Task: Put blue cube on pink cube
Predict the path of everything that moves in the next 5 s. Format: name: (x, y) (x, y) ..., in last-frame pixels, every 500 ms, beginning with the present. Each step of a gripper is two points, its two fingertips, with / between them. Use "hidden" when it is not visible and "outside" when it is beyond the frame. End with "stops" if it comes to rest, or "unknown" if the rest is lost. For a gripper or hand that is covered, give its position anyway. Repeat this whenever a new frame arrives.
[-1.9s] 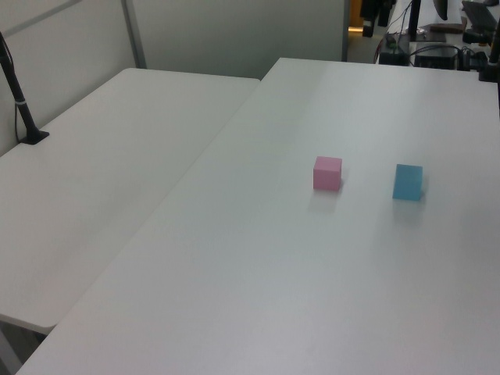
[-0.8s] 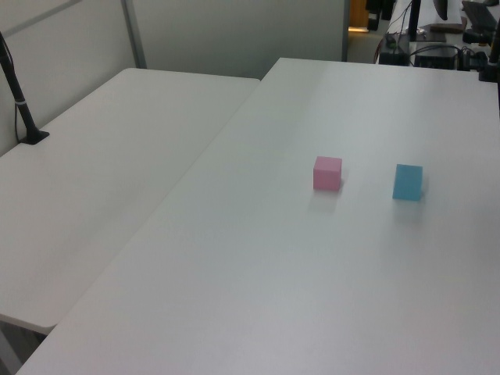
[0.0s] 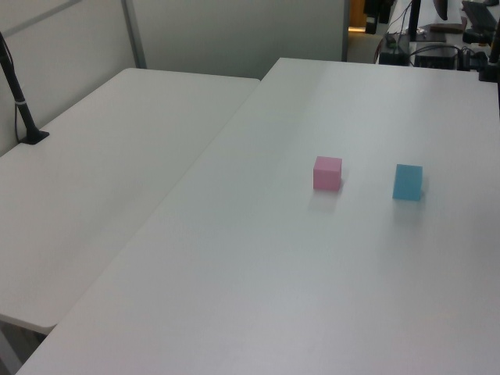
gripper: (383, 25)/(371, 35) (382, 28)/(369, 38) (382, 29)/(369, 39) (382, 29)/(369, 39) (393, 32)/(382, 42) (421, 71)/(419, 84) (426, 87)/(423, 102) (427, 120)/(425, 137) (422, 139)/(422, 157) (412, 164)/(412, 183) (413, 168)/(413, 186)

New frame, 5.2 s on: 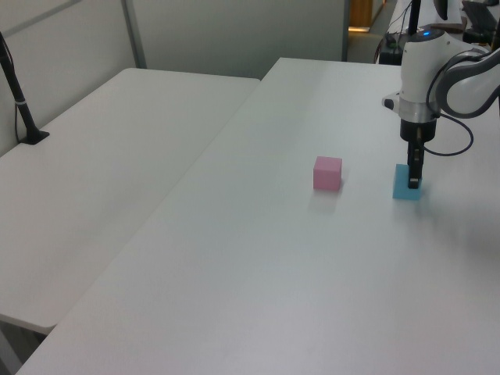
blue cube: (408, 182) (401, 168) (395, 123) (369, 90) (344, 95) (335, 117) (325, 139) (330, 150) stops
gripper: (413, 174)/(413, 188) (408, 164)/(407, 177) (402, 114)/(399, 126) (378, 84)/(374, 94) (352, 89)/(348, 99) (344, 112)/(340, 122) (335, 133)/(329, 143) (339, 144)/(334, 156) (341, 139)/(334, 157) (347, 123)/(336, 141) (373, 48)/(354, 62)

